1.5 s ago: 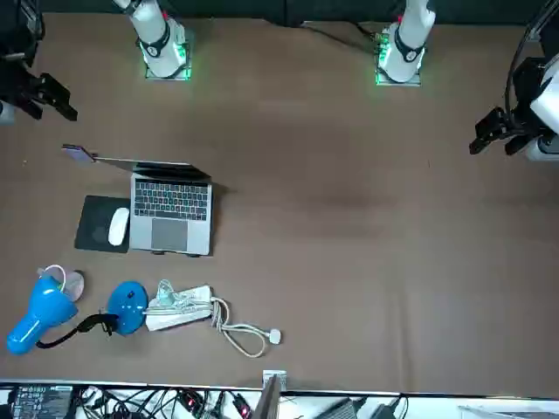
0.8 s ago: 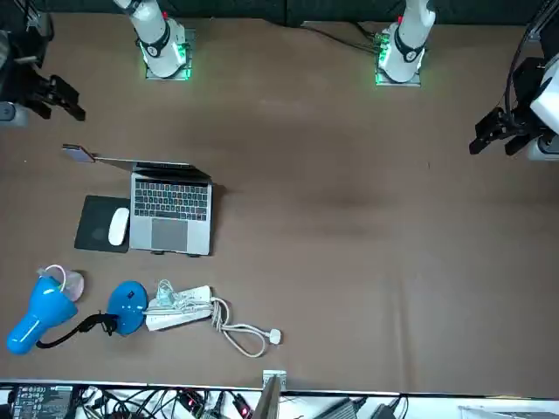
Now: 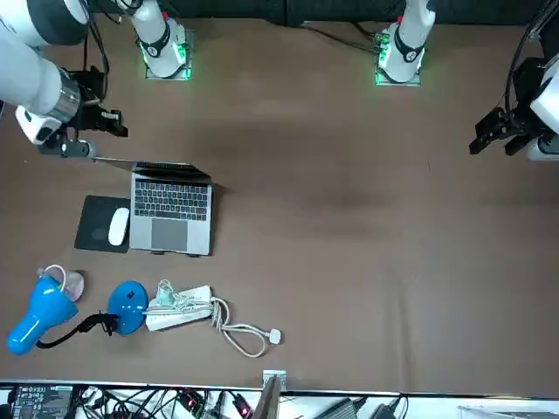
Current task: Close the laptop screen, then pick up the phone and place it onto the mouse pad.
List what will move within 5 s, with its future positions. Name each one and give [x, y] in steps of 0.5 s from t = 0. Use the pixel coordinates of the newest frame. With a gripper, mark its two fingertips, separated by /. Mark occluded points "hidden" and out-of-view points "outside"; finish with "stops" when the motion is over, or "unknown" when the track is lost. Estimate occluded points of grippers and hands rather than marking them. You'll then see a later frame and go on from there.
left gripper: [126, 134]/[96, 134] [135, 156]/[108, 156] [144, 178]/[119, 178] [156, 198]/[134, 198] [166, 209]/[147, 210] [158, 204]/[138, 206] [126, 180]/[104, 186] [86, 153]/[64, 165] [62, 134]/[40, 151] [68, 134]/[49, 153] [74, 133]/[59, 154]

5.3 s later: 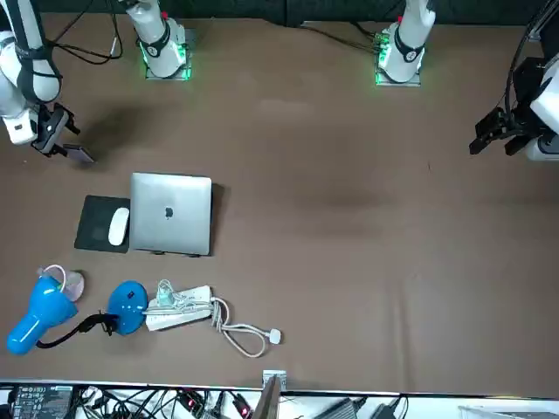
small lavender phone: [79, 154] [78, 154] [78, 155] [59, 175] [64, 202] [74, 220] [81, 234] [84, 238] [86, 239] stops
left gripper: [79, 133]/[66, 155] [78, 140]/[69, 156] [78, 148]/[72, 157] [57, 164]/[50, 175] [62, 191]/[54, 203] [72, 211]/[65, 221] [80, 225]/[73, 235] [83, 228]/[76, 239] [84, 230]/[77, 240] stops

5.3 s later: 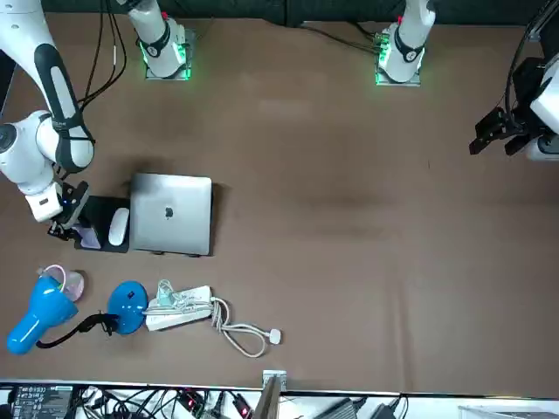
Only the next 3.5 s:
left gripper: [88, 225]/[79, 240] [88, 211]/[73, 238] [79, 211]/[61, 239] [64, 207]/[38, 231] [57, 197]/[27, 215] [59, 176]/[26, 187] [60, 166]/[23, 172] [74, 151]/[37, 152]

